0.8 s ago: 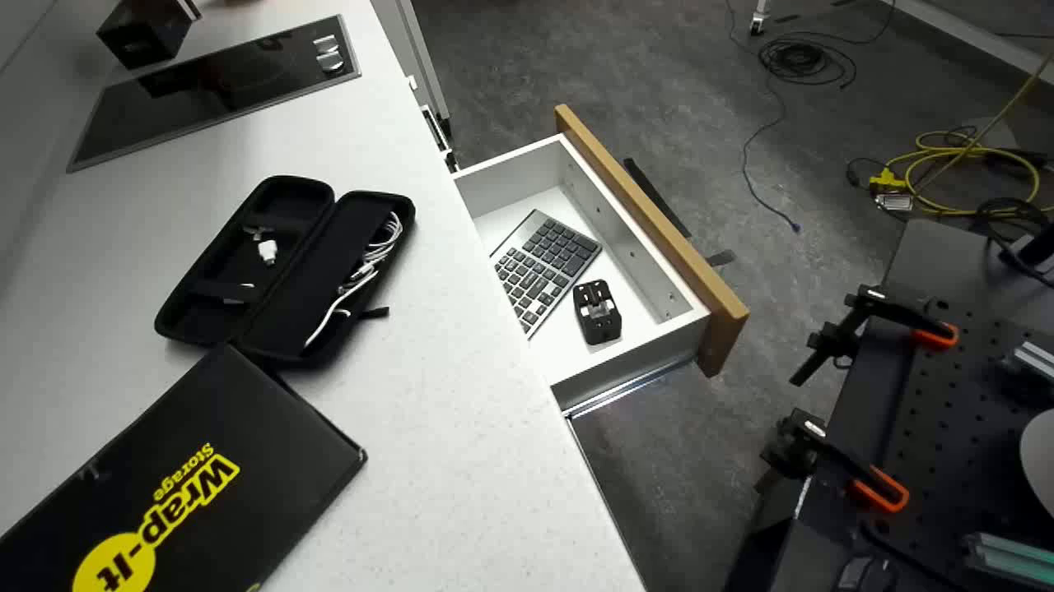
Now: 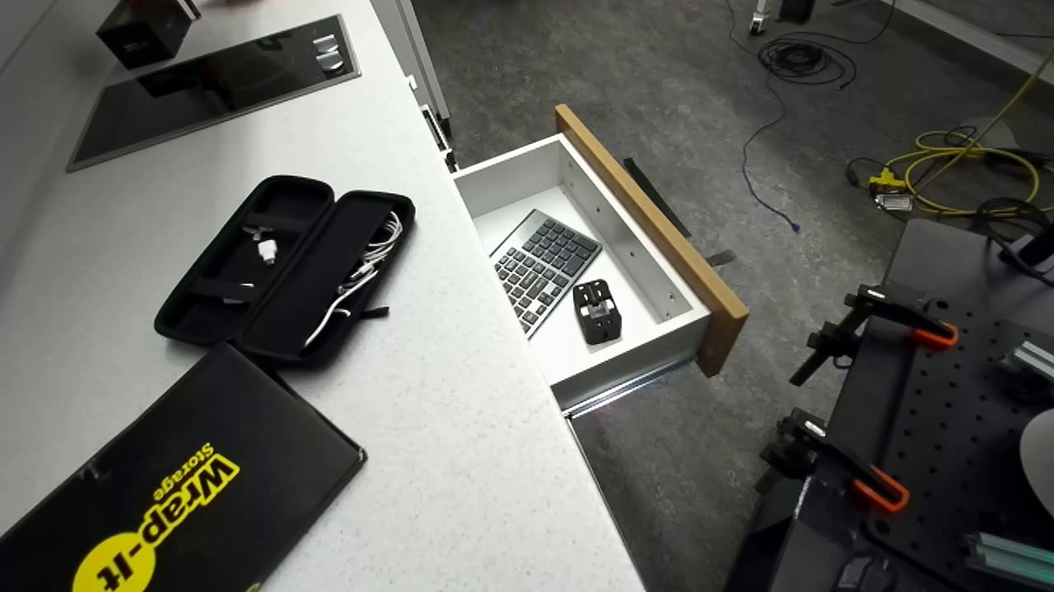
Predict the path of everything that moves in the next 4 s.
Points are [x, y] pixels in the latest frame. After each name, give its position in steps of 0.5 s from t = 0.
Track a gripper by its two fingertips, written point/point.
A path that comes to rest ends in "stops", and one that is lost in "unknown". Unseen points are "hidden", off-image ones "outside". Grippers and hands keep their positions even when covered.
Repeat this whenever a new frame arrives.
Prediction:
white drawer with wooden front: [580, 266] [580, 266] [580, 266] [580, 266] [580, 266] [567, 272] [504, 297] [461, 313] [458, 314]
black robot gripper: outside outside [709, 156]/[769, 117] [695, 161]/[759, 128] [654, 179]/[716, 158] [621, 211]/[681, 192] [566, 238]/[625, 222] [534, 252]/[593, 237] [535, 252]/[593, 237]

